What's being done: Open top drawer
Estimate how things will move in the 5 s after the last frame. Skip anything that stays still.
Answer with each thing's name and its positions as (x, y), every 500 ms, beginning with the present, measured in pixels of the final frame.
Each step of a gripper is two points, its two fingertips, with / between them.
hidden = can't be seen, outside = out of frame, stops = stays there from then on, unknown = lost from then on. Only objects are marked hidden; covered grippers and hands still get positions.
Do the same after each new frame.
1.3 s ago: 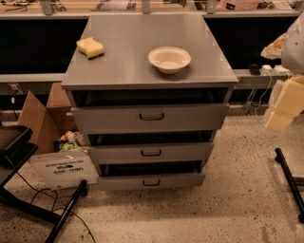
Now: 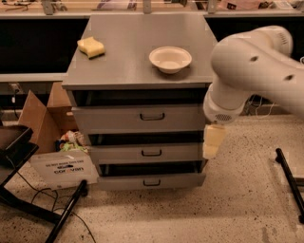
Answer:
grey drawer with black handle: (150, 95) (150, 95) (150, 95) (150, 98) (149, 101) (151, 110) (152, 121) (151, 122) (152, 128) stops
robot gripper: (208, 158)/(207, 151) (202, 151)/(201, 143) (196, 143)/(194, 136) (194, 139)/(193, 132) (192, 134)/(192, 128) (197, 138)/(196, 131) (204, 152)/(203, 144) (210, 153)/(208, 146) (210, 155)/(209, 149) stops

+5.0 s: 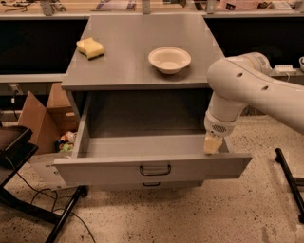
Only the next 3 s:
grey drawer with black handle: (152, 129) (153, 135) (153, 137) (153, 138) (153, 146) (154, 156) (154, 166)
robot gripper: (209, 157)/(208, 151) (207, 167)/(206, 160) (209, 173)/(208, 164) (223, 186)/(222, 176) (242, 205)/(240, 196) (251, 214)/(248, 206) (257, 217)/(254, 209)

